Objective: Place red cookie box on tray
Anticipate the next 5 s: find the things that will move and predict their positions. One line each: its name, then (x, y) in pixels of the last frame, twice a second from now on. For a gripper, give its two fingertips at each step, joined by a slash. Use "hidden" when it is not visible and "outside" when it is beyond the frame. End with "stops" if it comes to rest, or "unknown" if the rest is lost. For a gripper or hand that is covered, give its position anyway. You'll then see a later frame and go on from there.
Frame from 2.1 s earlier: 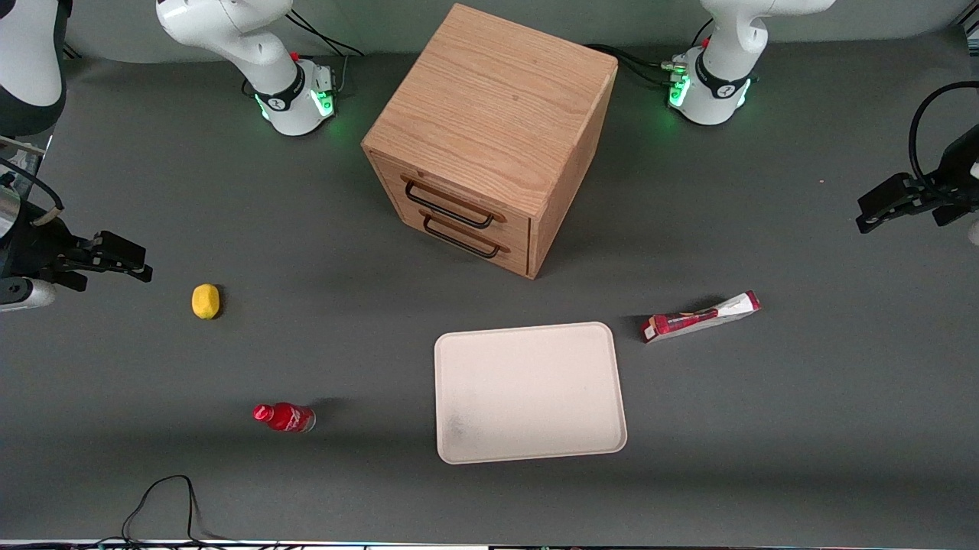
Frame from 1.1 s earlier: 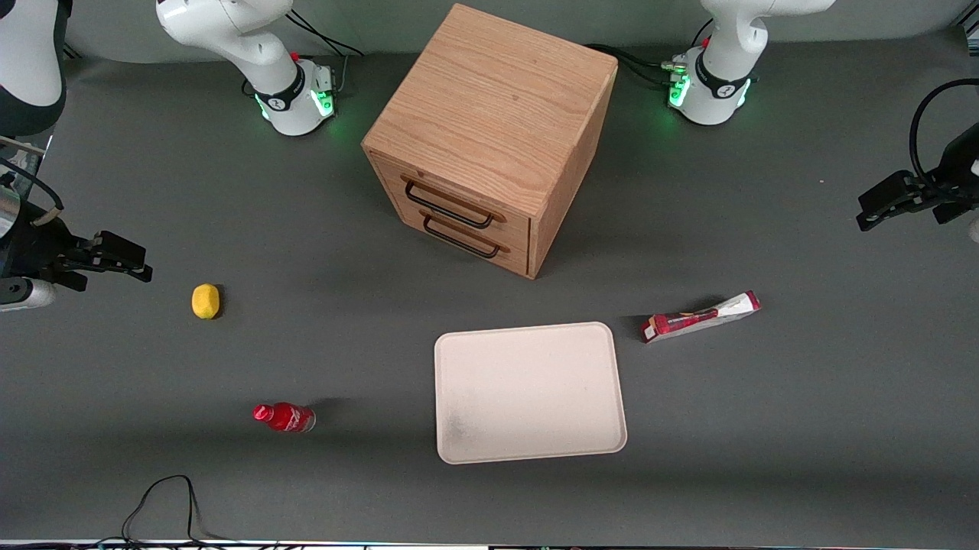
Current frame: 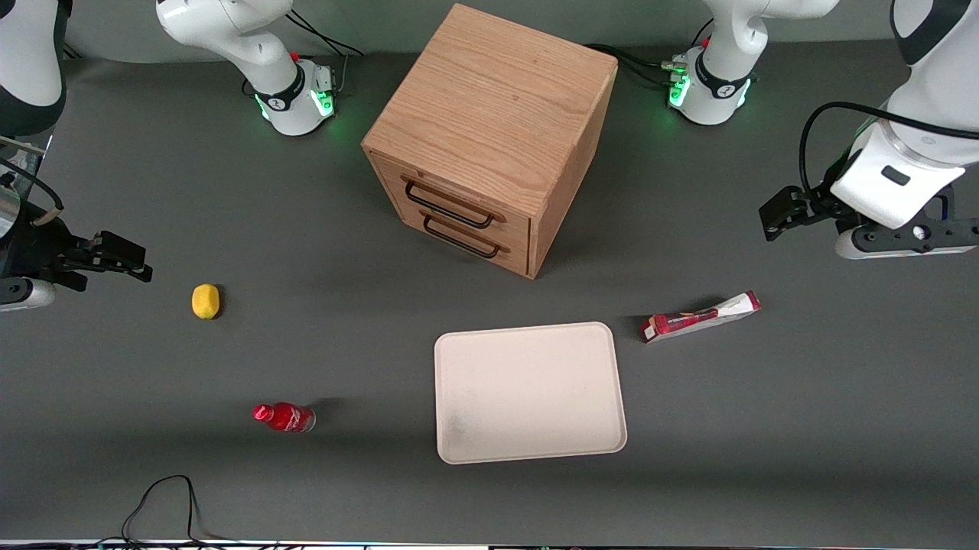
red cookie box: (701, 318) (701, 318) (701, 318) (701, 318) (701, 318) (701, 318) (701, 318) (701, 318) (701, 322) (702, 322) (720, 311)
gripper: (769, 235)/(836, 230) (781, 254)/(825, 216) (804, 284)/(795, 225) (783, 315)/(767, 258) (747, 345)/(735, 294) (729, 343)/(719, 297) (718, 339)/(706, 297) (710, 343)/(698, 303) (703, 339)/(696, 315) (699, 326)/(698, 324) (719, 314)/(719, 311)

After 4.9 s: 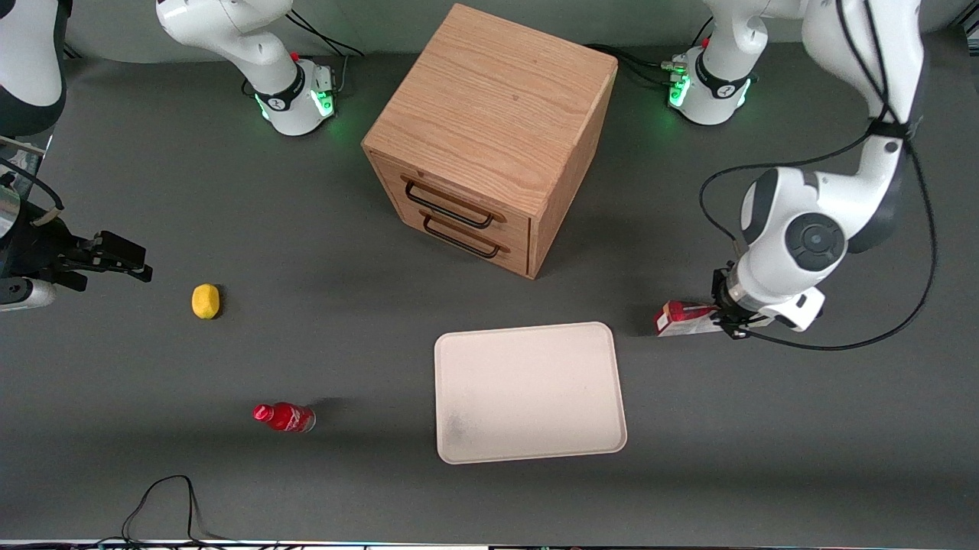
red cookie box: (714, 315) (754, 289) (776, 274) (740, 288) (666, 314) (632, 328) (622, 343) (614, 368) (608, 375) stops
gripper: (715, 317)/(714, 315) (755, 287)/(755, 285) (779, 272)/(778, 269) (737, 288)/(738, 285) (646, 315)/(649, 314) (626, 314)/(630, 314) (617, 342)/(620, 342) (611, 368)/(613, 368) (605, 374)/(607, 374) (603, 376)/(605, 376) (594, 378)/(618, 376)

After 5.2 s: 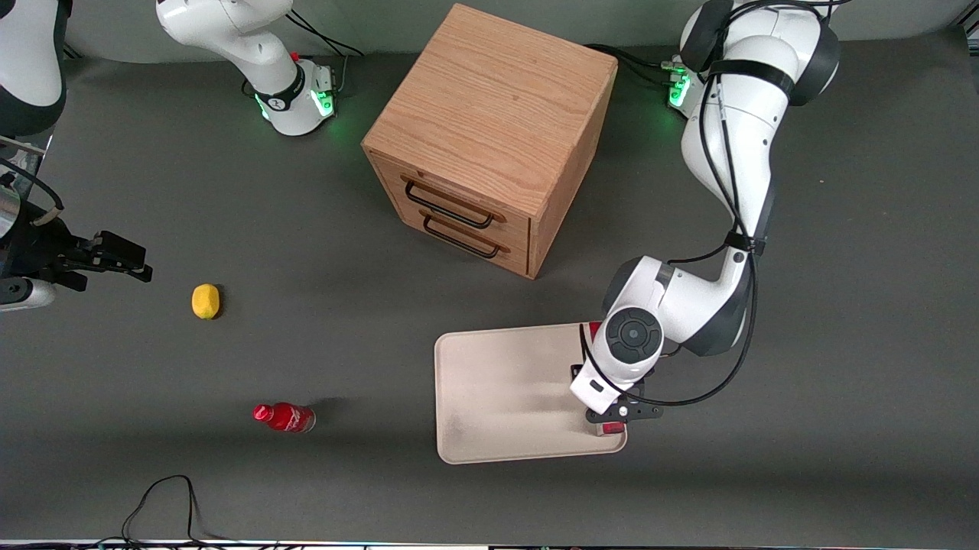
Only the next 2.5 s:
gripper: (588, 379)/(627, 376) (608, 349)/(662, 342) (642, 295)/(707, 286) (728, 301)/(793, 293) (821, 275)/(888, 269) (851, 259)/(922, 254)

